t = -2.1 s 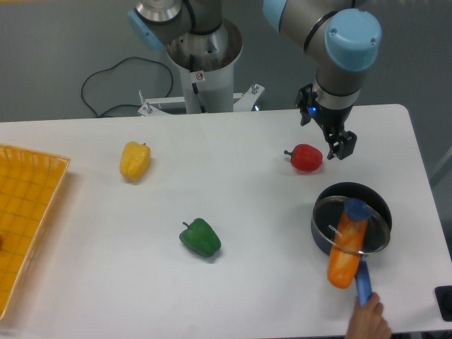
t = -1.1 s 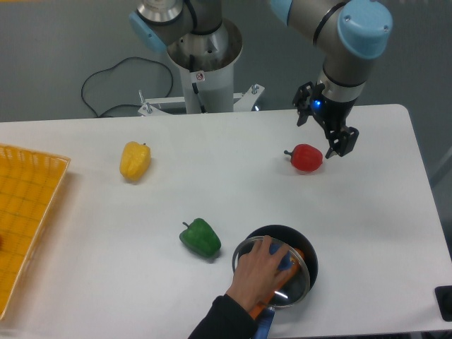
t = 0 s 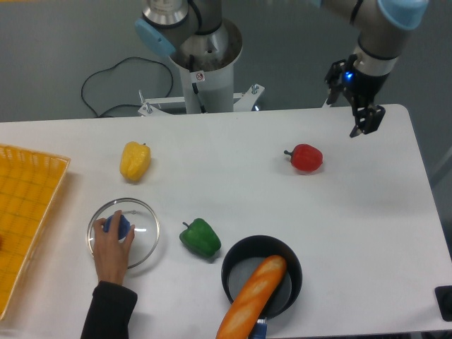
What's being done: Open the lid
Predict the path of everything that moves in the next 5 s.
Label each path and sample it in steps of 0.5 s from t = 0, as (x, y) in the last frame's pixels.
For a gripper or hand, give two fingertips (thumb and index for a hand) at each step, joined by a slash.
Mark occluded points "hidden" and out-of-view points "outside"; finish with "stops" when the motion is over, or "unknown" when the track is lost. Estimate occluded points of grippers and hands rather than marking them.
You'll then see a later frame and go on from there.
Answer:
glass lid with blue knob: (124, 233) (126, 233) (109, 292) (123, 335) hidden (224, 297) (228, 293) (212, 288) (169, 269) (150, 232) (155, 187)
dark saucepan with blue handle: (261, 280) (261, 280) (261, 280) (261, 280) (262, 280) (262, 280) (246, 288) (213, 292) (170, 277) (151, 243) (155, 201)
baguette: (251, 302) (248, 302) (210, 214) (181, 186) (221, 196) (266, 212) (286, 219) stops
hand on the left: (133, 227)/(118, 211) (135, 227)/(122, 212) (105, 300)/(93, 280) outside outside (228, 304)/(213, 277) (239, 299)/(226, 272) (226, 292)/(215, 265) (164, 305)/(154, 280) outside outside
hand on the right: outside (230, 313)/(239, 302) (189, 243)/(189, 221) (160, 216)/(162, 193) outside outside outside outside (155, 337)/(171, 327) (149, 309)/(166, 300) (139, 260)/(157, 251)
gripper: (354, 133)/(333, 103) (368, 120)/(350, 90) (367, 121)/(349, 91) (364, 121)/(347, 90) (364, 121)/(345, 91) (360, 125)/(340, 94) (358, 127)/(338, 96) (351, 132)/(329, 102) (344, 137)/(321, 106) (343, 137)/(321, 107) (313, 162)/(286, 133)

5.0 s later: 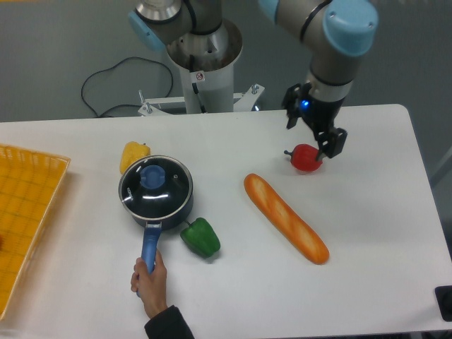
gripper: (313, 162)/(286, 133) (264, 178)/(238, 148) (240, 192)/(216, 162) (239, 191)/(216, 161) (222, 189)/(201, 159) (170, 197)/(163, 162) (139, 205)/(139, 169) (146, 201)/(146, 166) (151, 197)/(150, 162) stops

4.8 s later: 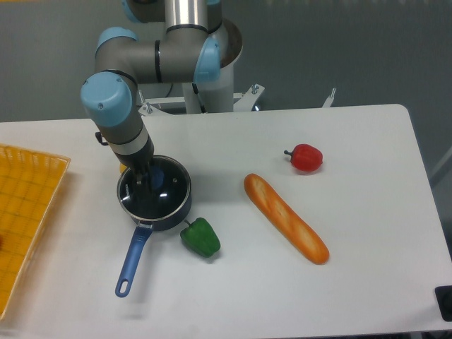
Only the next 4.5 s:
glass lid with blue knob: (154, 187) (154, 187) (154, 187) (154, 187) (154, 187) (154, 188) (157, 192) (174, 196) (200, 198) (214, 198)
gripper: (151, 194)/(149, 161) (151, 194)/(149, 161) (151, 195)/(149, 161) (151, 194)/(149, 163) (152, 191)/(151, 167) (152, 191)/(151, 168) (153, 196)/(151, 173) (176, 200)/(171, 176) (206, 200)/(199, 176) (218, 200)/(211, 177)

